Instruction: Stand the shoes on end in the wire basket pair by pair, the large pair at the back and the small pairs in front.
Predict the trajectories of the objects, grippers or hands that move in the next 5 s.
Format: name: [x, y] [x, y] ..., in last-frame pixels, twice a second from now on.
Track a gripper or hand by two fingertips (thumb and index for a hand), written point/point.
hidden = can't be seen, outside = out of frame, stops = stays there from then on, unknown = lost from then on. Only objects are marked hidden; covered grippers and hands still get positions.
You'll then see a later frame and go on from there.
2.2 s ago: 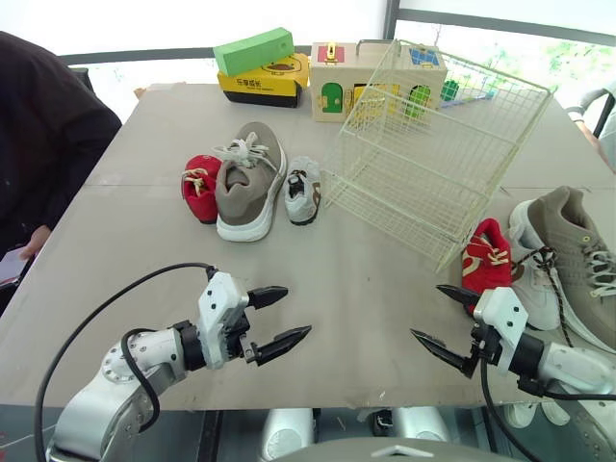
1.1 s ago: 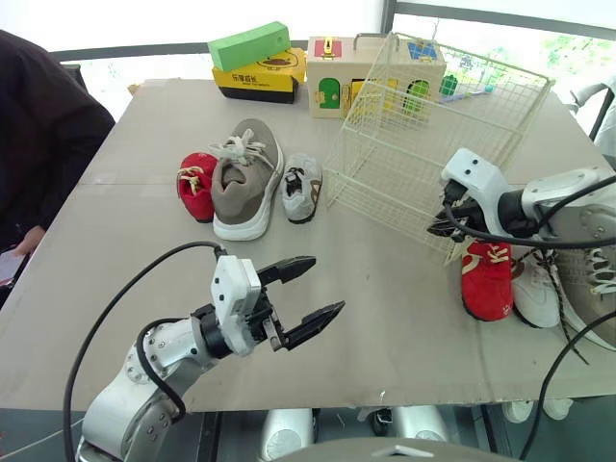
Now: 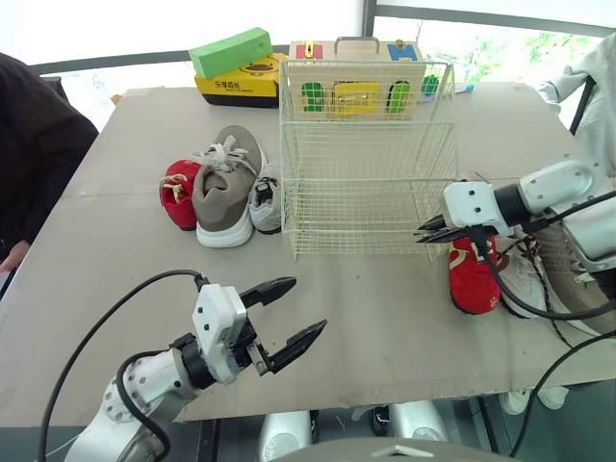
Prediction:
white wire basket: [368, 156] [373, 157] [379, 157] [384, 159] [386, 158] [385, 156] stops
large grey sneaker: [229, 186] [234, 185] [238, 184] [243, 183] [231, 160] [236, 114] [303, 85] [371, 56] [380, 67] [390, 79] [368, 66]
large grey sneaker: [565, 258] [568, 261] [572, 264] [575, 266] [576, 267] [575, 266] [574, 264] stops
small white sneaker: [269, 197] [273, 197] [277, 196] [281, 195] [282, 195] [279, 195] [275, 195] [270, 195] [270, 195] [269, 194] [275, 193]
small white sneaker: [521, 267] [524, 269] [527, 271] stops
left gripper: [296, 280]/[327, 321] [249, 253]/[288, 282] [202, 227]/[248, 242] [188, 205]/[229, 213] [198, 185]/[222, 187] [201, 151]/[219, 152] [249, 114]/[266, 128] [298, 78]/[313, 104] [312, 85]/[321, 115] [326, 91]/[329, 127] [326, 94]/[345, 108]
right gripper: [418, 229]/[415, 242] [411, 215]/[406, 254] [404, 202]/[398, 267] [397, 200]/[388, 279] [393, 198]/[378, 271] [397, 150]/[378, 218] [403, 77]/[389, 142] [409, 5]/[400, 65] [409, 26]/[405, 64] [409, 46]/[409, 62] [399, 34]/[399, 48]
human hand: [0, 269]/[5, 273] [6, 264]/[11, 267] [11, 258]/[18, 261] [16, 255]/[24, 258] [15, 254]/[23, 257] [8, 253]/[16, 256] [4, 256]/[11, 260] [0, 260]/[7, 263] [0, 259]/[7, 262] [0, 258]/[7, 262] [8, 254]/[15, 257]

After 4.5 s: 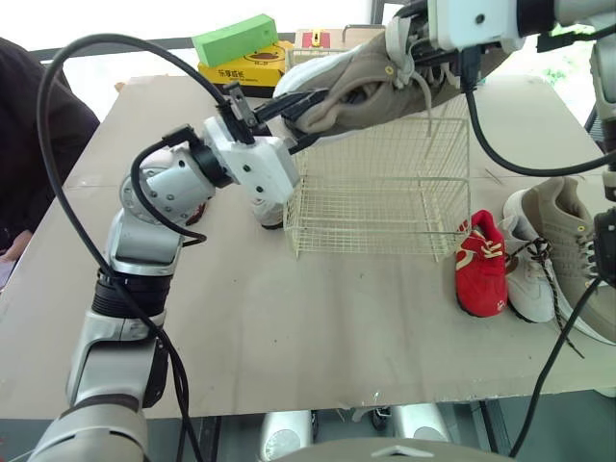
white wire basket: [377, 154] [382, 154] [386, 154] [384, 154] [383, 154] [381, 154] [379, 154] [385, 154] stops
large grey sneaker: [390, 79] [368, 66] [346, 53] [341, 58] [335, 64] [329, 69] [319, 69] [329, 72] [345, 48] [359, 31] [361, 64]
large grey sneaker: [570, 258] [574, 261] [577, 264] [576, 263] [574, 262] [573, 261] [570, 259] [577, 264] stops
small white sneaker: [269, 194] [275, 193] [280, 192] [278, 192] [277, 192] [275, 193] [273, 193] [279, 192] stops
small white sneaker: [527, 269] [531, 270] [534, 272] [533, 272] [532, 271] [530, 270] [528, 269] [534, 274] stops
left gripper: [326, 91]/[329, 127] [326, 94]/[345, 108] [325, 96]/[361, 90] [322, 96]/[354, 92] [319, 95]/[346, 94] [316, 94]/[339, 96] [321, 102]/[349, 97] [322, 106]/[349, 101] [322, 57]/[345, 59] [318, 7]/[336, 15] [297, 5]/[312, 11]
right gripper: [409, 46]/[409, 62] [399, 34]/[399, 48] [390, 21]/[390, 35] [379, 29]/[377, 42] [367, 36]/[365, 50] [356, 43]/[352, 58] [351, 51]/[347, 65] [368, 57]/[363, 70] [452, 109]/[424, 139] [529, 156]/[481, 203] [525, 140]/[479, 181]
human hand: [0, 258]/[7, 262] [8, 254]/[15, 257] [15, 250]/[23, 253] [13, 253]/[20, 255] [10, 255]/[17, 258] [7, 258]/[13, 260] [5, 261]/[13, 264] [24, 245]/[27, 252] [19, 244]/[25, 250] [9, 249]/[19, 251] [6, 251]/[15, 253]

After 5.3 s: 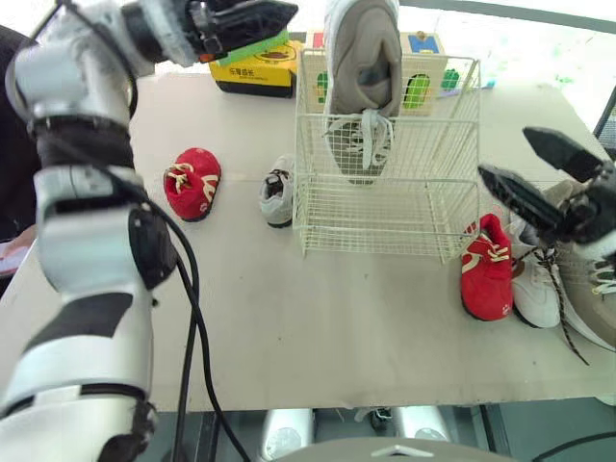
white wire basket: [387, 153] [390, 154] [384, 156] [385, 157] [382, 157] [364, 157] [373, 155] [377, 155] [377, 157] [379, 157] [385, 157]
large grey sneaker: [362, 85] [366, 87] [359, 90] [360, 90] [356, 90] [331, 88] [337, 86] [336, 88] [329, 90] [330, 89] [336, 89]
large grey sneaker: [577, 266] [578, 267] [573, 263] [580, 255] [594, 180] [523, 18] [441, 34] [408, 52] [417, 83] [428, 91] [435, 90]
small white sneaker: [280, 192] [287, 193] [282, 193] [283, 194] [280, 195] [264, 199] [273, 197] [276, 197] [275, 197] [277, 197] [281, 196]
small white sneaker: [534, 275] [535, 275] [530, 270] [531, 271] [531, 270] [517, 263] [524, 267] [525, 268] [525, 268] [528, 271] [532, 274]
left gripper: [284, 3]/[298, 9] [394, 186]/[416, 219] [391, 242]/[405, 292] [392, 251]/[403, 307] [391, 245]/[401, 299] [367, 209]/[385, 254] [325, 193]/[353, 227] [297, 188]/[330, 217] [262, 182]/[296, 199] [239, 192]/[278, 200] [261, 201]/[283, 207]
right gripper: [523, 130]/[477, 167] [577, 207]/[533, 233] outside [595, 252]/[587, 274] outside [570, 10]/[566, 28] [476, 36]/[468, 48] [442, 72]/[429, 81] [459, 120]/[422, 137] [439, 191]/[413, 246] [438, 224]/[414, 290]
human hand: [4, 252]/[13, 254] [13, 250]/[23, 252] [18, 256]/[26, 257] [19, 256]/[27, 258] [22, 262]/[28, 264] [4, 276]/[6, 283] [8, 269]/[14, 271] [4, 267]/[11, 270] [0, 268]/[7, 271] [0, 263]/[8, 268] [4, 258]/[12, 263]

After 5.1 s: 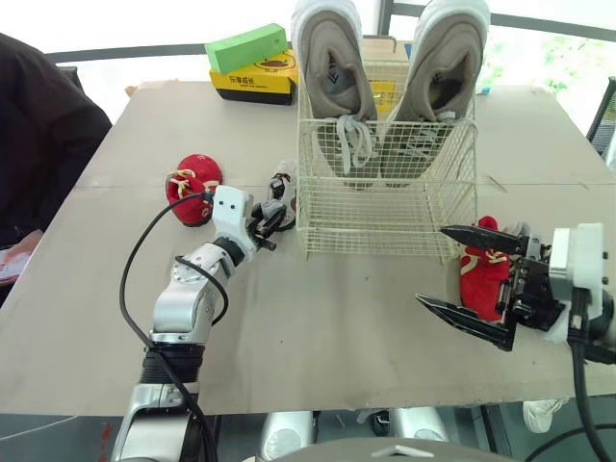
large grey sneaker: [337, 89] [335, 89] [336, 88] [334, 83] [324, 84] [331, 83] [340, 85] stops
small white sneaker: [282, 195] [241, 142] [364, 183] [397, 229] [390, 155] [365, 145] [347, 96] [340, 122] [333, 147] [329, 157] [331, 158]
small white sneaker: [532, 275] [531, 274] [530, 273] [534, 274] [525, 269] [530, 270] [535, 274] [532, 273] [529, 271] [526, 270] [544, 260]
left gripper: [268, 202]/[285, 208] [213, 171]/[233, 169] [316, 199]/[320, 220] [358, 213]/[354, 241] [312, 181]/[326, 191] [338, 162]/[356, 162] [322, 106]/[338, 114] [320, 100]/[333, 114] [318, 93]/[329, 114] [345, 176]/[350, 218] [367, 237]/[370, 293]
right gripper: [440, 229]/[415, 295] [434, 184]/[407, 251] [429, 116]/[408, 198] [404, 201]/[406, 225] [411, 151]/[399, 166] [402, 168]/[387, 185] [450, 186]/[421, 225] [494, 198]/[462, 233] [539, 211]/[503, 241] [563, 235]/[529, 259] [576, 240]/[556, 256]

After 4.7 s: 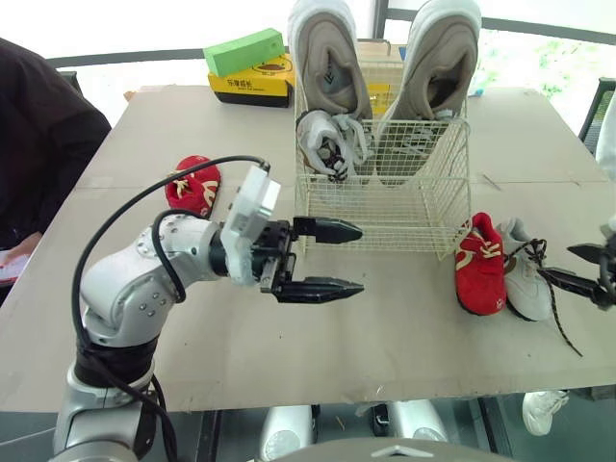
white wire basket: [381, 156] [387, 157] [382, 156] [375, 155] stops
large grey sneaker: [333, 88] [339, 88] [330, 87] [322, 86] [318, 83] stops
large grey sneaker: [430, 90] [437, 90] [430, 89] [421, 86] [416, 84] [415, 84] [422, 85] stops
small white sneaker: [328, 158] [333, 158] [326, 158] [318, 157] stops
small white sneaker: [526, 269] [556, 254] [555, 140] [502, 63] [459, 63] [449, 110] [408, 162] [387, 178] [377, 185] stops
left gripper: [363, 233]/[365, 288] [370, 240]/[373, 296] [373, 222]/[383, 272] [357, 208]/[375, 251] [347, 203]/[368, 243] [363, 184]/[393, 226] [324, 191]/[352, 224] [310, 211]/[334, 244] [308, 228]/[327, 264] [306, 232]/[326, 268] [307, 234]/[327, 269]
right gripper: [567, 248]/[536, 269] [581, 235]/[569, 247] [588, 119]/[582, 130] [543, 43]/[531, 52] [487, 73]/[472, 82] [466, 133]/[452, 140] [444, 153]/[434, 161] [448, 161]/[437, 192] [448, 169]/[442, 218] [402, 179]/[424, 204] [380, 172]/[414, 188]
human hand: [2, 263]/[12, 264] [14, 259]/[23, 260] [8, 266]/[15, 267] [0, 269]/[5, 273] [0, 258]/[10, 267] [6, 238]/[3, 258] [13, 214]/[14, 247] outside outside outside outside

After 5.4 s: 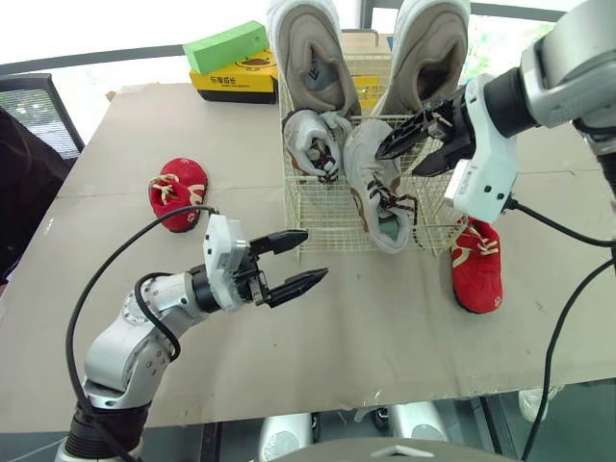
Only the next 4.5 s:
large grey sneaker: [315, 82] [316, 83] [322, 83] [329, 83] [328, 83] [325, 83] [322, 83] stops
small white sneaker: [376, 186] [379, 189] [407, 118] [435, 48] [439, 51] [436, 73] [433, 94] [416, 112] [381, 146] [377, 153]
left gripper: [309, 234]/[328, 269] [310, 234]/[332, 269] [313, 229]/[335, 264] [317, 223]/[337, 259] [316, 222]/[336, 257] [313, 222]/[334, 257] [311, 221]/[332, 256] [303, 212]/[324, 248] [304, 205]/[327, 240] [306, 205]/[329, 239]
right gripper: [375, 157]/[411, 173] [382, 188]/[400, 191] [401, 125]/[410, 133] [420, 63]/[420, 75] [423, 70]/[418, 83] [423, 95]/[414, 107] [423, 120]/[410, 131] [415, 131]/[397, 144] [408, 156]/[378, 184] [422, 150]/[389, 200]

